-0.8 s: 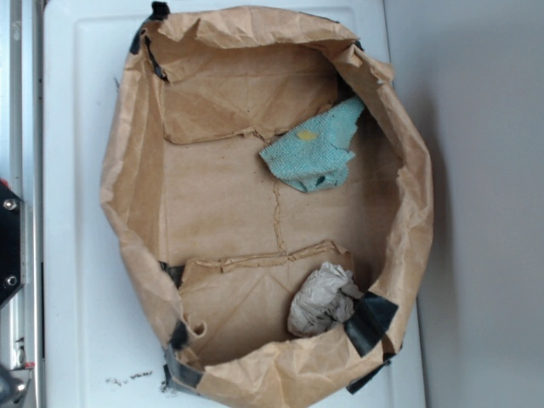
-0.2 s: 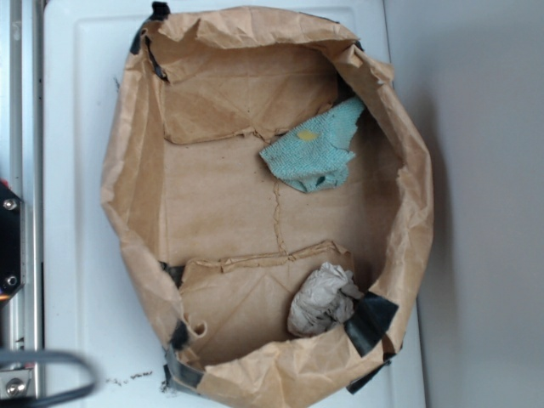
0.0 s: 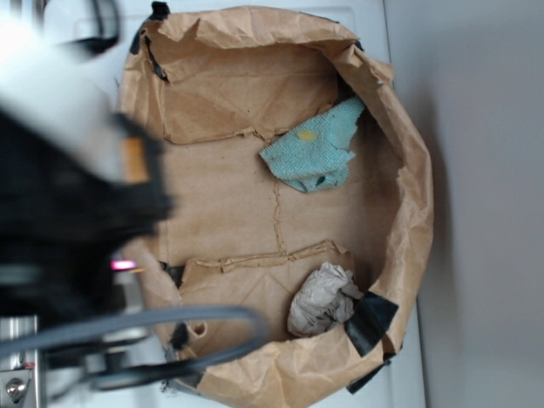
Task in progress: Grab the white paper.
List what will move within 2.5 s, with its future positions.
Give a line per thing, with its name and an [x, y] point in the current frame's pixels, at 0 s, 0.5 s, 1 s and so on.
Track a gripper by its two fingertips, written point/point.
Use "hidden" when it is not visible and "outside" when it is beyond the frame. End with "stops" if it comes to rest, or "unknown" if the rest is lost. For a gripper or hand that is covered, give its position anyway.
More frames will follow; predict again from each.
black robot gripper: [140, 174]/[132, 247] [236, 153]/[230, 223] [298, 139]/[294, 207] [311, 147]/[306, 215] [327, 204]/[316, 268] [342, 259]/[325, 316]

